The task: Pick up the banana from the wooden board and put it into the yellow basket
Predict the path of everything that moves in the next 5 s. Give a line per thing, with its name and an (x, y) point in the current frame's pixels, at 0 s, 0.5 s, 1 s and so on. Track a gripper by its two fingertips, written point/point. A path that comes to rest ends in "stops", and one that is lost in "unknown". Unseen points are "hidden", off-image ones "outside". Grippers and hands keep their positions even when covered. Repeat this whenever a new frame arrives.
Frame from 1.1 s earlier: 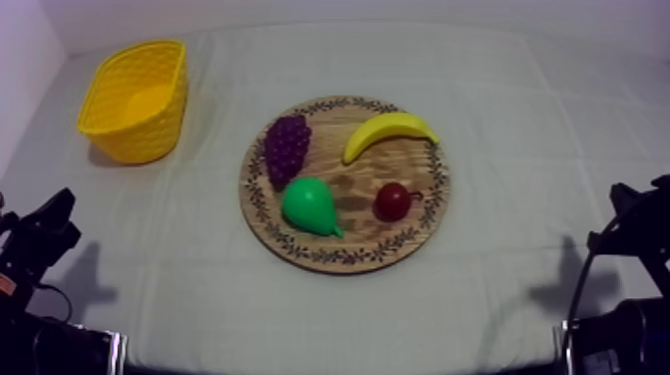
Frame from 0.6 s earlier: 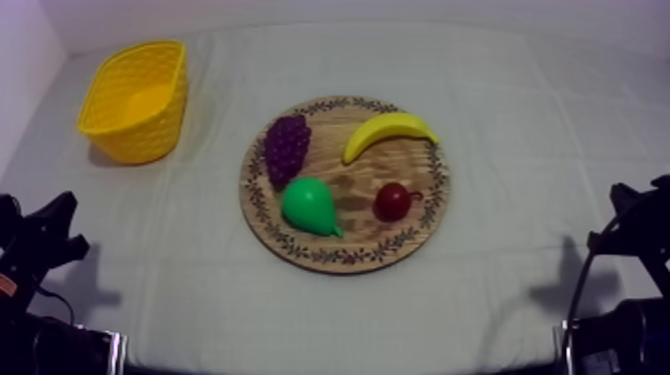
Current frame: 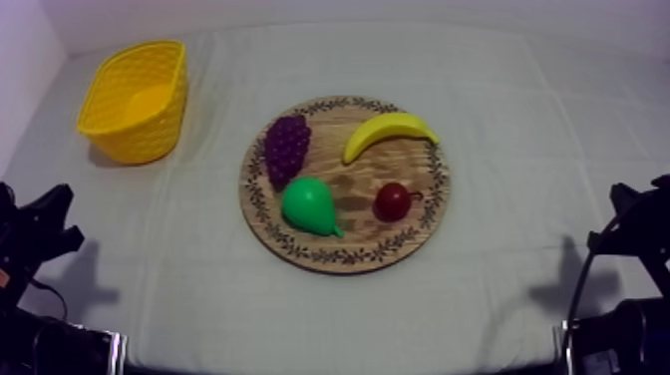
robot's left gripper: (68, 191)/(71, 191) (62, 80)/(65, 81) outside (297, 32)/(301, 35) (341, 98)/(345, 101) (332, 104)/(372, 142) (341, 92)/(384, 130) (339, 95)/(377, 129) (353, 107)/(382, 138) (365, 120)/(387, 144) (368, 129)/(385, 147)

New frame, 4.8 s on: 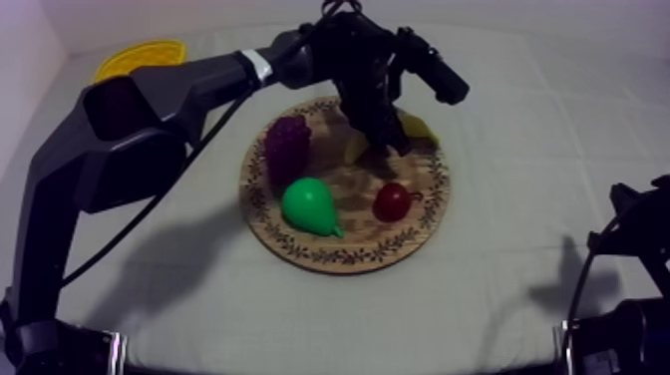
yellow banana: (388, 129) (385, 117) (318, 60) (205, 31) (139, 66) (122, 89) (134, 100) (138, 103) stops
robot's left gripper: (364, 127)/(383, 147) (369, 120)/(386, 137) (291, 62)/(311, 76) (174, 47)/(196, 55) (113, 78)/(134, 81) (119, 96)/(140, 98) (121, 98)/(146, 101) (125, 95)/(134, 96) (112, 114)/(113, 114) (81, 201)/(81, 201) (65, 204)/(65, 204)

